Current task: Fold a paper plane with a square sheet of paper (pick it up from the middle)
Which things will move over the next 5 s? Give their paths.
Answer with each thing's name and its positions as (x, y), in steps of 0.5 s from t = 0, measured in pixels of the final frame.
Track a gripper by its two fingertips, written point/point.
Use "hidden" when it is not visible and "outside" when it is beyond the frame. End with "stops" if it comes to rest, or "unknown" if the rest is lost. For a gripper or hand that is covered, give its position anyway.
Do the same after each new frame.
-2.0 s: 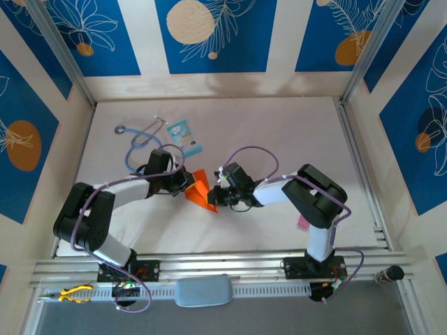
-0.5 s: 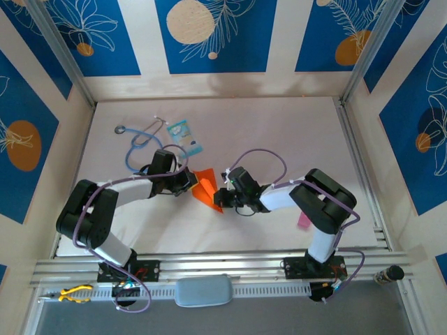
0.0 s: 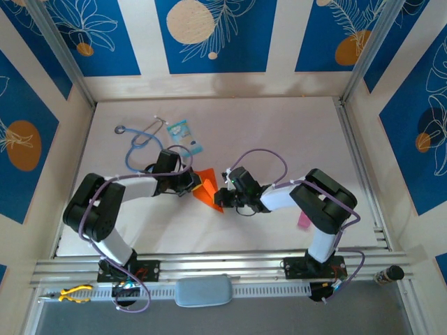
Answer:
robot's left gripper: (201, 184)/(202, 184) (201, 187)/(201, 187) (199, 191)/(199, 190) (198, 192)/(198, 192) (198, 188)/(198, 188) (207, 185)/(208, 185) (207, 184)/(208, 184) (202, 190)/(202, 190) (200, 192)/(200, 191) (198, 193)/(198, 193) (201, 188)/(201, 188)

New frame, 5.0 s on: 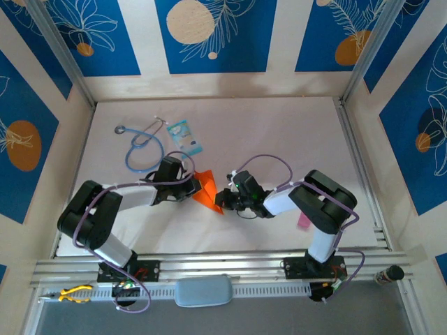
robot's left gripper: (201, 188)/(201, 188) (208, 182)/(209, 182) stops
robot's right gripper: (215, 200)/(215, 200) (215, 200)/(215, 200) (215, 200)/(215, 200) (215, 200)/(215, 200) (215, 200)/(215, 200) (215, 200)/(215, 200) (214, 200)/(216, 200) (217, 205)/(218, 205) (218, 206)/(219, 207) (220, 209)/(221, 209) (221, 211)/(222, 211)

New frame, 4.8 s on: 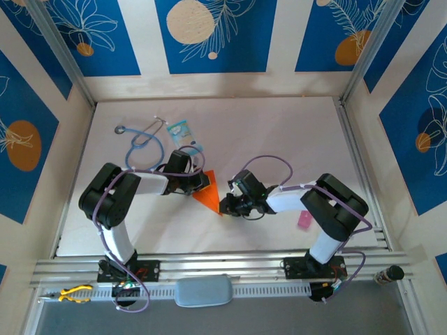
robot's right gripper: (220, 210)/(222, 211) (220, 211)/(222, 212) (221, 212)/(222, 212) (224, 215)/(225, 215) (226, 214)/(228, 215) (213, 202)/(213, 202) (217, 211)/(217, 211) (224, 220)/(224, 220) (215, 200)/(215, 200) (214, 199)/(214, 199) (216, 203)/(216, 203)

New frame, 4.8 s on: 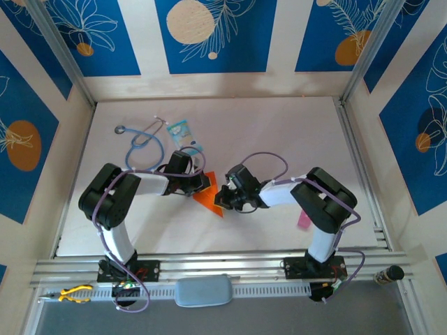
robot's left gripper: (210, 186)/(210, 186) (211, 180)/(211, 180) (216, 193)/(216, 193) (211, 191)/(212, 191) (204, 180)/(205, 180) (199, 176)/(199, 176) (193, 168)/(193, 168) (206, 168)/(207, 167) (206, 183)/(206, 183) stops
robot's right gripper: (216, 203)/(216, 203) (219, 202)/(219, 202) (219, 202)/(219, 202) (219, 203)/(219, 203) (219, 203)/(219, 203) (219, 203)/(219, 203) (219, 203)/(219, 203) (220, 203)/(220, 203) (221, 203)/(221, 203) (212, 192)/(212, 192) (216, 200)/(216, 200)

